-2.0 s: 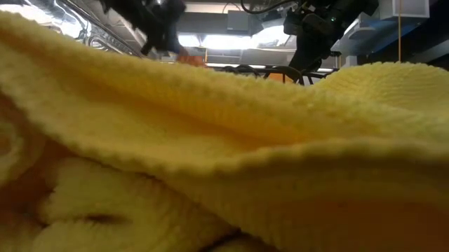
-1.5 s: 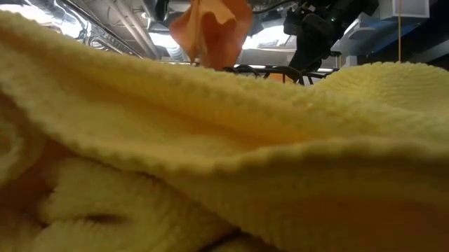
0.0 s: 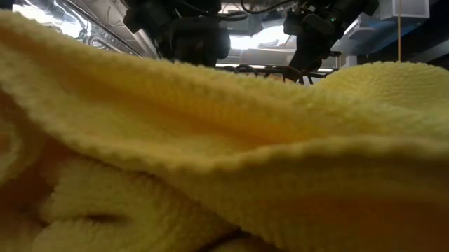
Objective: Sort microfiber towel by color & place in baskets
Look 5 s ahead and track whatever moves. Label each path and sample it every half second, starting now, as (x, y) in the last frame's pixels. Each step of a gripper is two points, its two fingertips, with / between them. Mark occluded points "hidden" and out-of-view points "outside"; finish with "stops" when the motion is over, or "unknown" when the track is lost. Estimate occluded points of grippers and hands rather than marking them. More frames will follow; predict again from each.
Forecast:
robot's left gripper: (221, 115)/(222, 114) (223, 114)/(226, 109) (216, 92)/(218, 84) (214, 57)/(215, 47) (212, 41)/(212, 30) (211, 40)/(212, 29) (212, 39)/(212, 28) (211, 34)/(210, 22) stops
robot's right gripper: (282, 80)/(282, 85) (281, 80)/(281, 85) (271, 60)/(272, 63) (264, 83)/(267, 84) (259, 115)/(261, 114) (256, 131)/(257, 128) (257, 138)/(258, 135) (260, 145)/(262, 141) (260, 144)/(262, 141) (261, 152)/(263, 148) (261, 151)/(262, 151)

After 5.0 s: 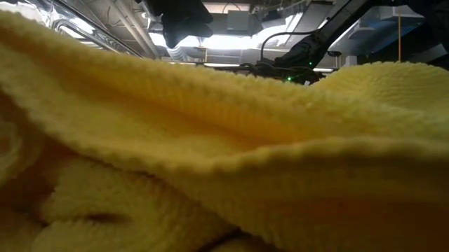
light green towel: hidden hidden hidden hidden hidden hidden hidden hidden hidden (243, 43) (276, 25)
robot's left gripper: (211, 35)/(211, 24) (211, 31)/(211, 19) (210, 31)/(210, 20) (211, 31)/(210, 19) (211, 31)/(210, 19) (211, 31)/(210, 19) (211, 31)/(210, 19) outside outside outside outside
robot's right gripper: (261, 151)/(262, 151) (256, 134)/(256, 134) (256, 133)/(256, 133) (251, 131)/(251, 131) (254, 152)/(254, 149) (257, 162)/(256, 159) (260, 159)/(260, 159) (261, 131)/(261, 131) (258, 86)/(258, 86) (259, 34)/(259, 34) outside

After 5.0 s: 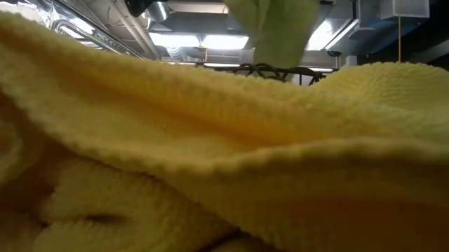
light green towel: (276, 25) (384, 23) (422, 36) (438, 50) hidden hidden hidden hidden hidden hidden hidden
robot's left gripper: outside outside outside outside outside outside outside (183, 15)/(182, 6) (187, 25)/(186, 16) stops

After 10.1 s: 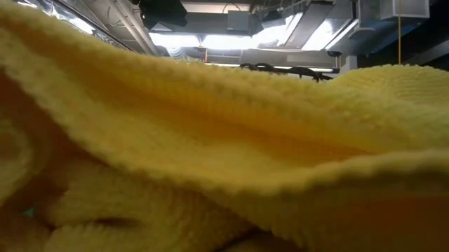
robot's right gripper: outside outside outside outside outside (434, 44)/(417, 48) (368, 86)/(361, 84) (366, 139)/(358, 135) (364, 146)/(355, 141) (366, 153)/(358, 149) (365, 157)/(364, 157)

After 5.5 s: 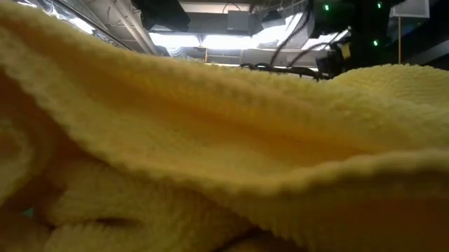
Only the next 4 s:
blue towel: hidden hidden (301, 54) (294, 49) (282, 44) (258, 42) (244, 41) (240, 41) (236, 42)
robot's left gripper: (188, 30)/(189, 24) (201, 34)/(202, 28) (240, 19)/(243, 12) (248, 24)/(253, 20) outside outside (251, 1)/outside outside outside
robot's right gripper: (349, 123)/(349, 123) (323, 70)/(323, 70) (293, 17)/(293, 17) outside outside outside outside outside outside

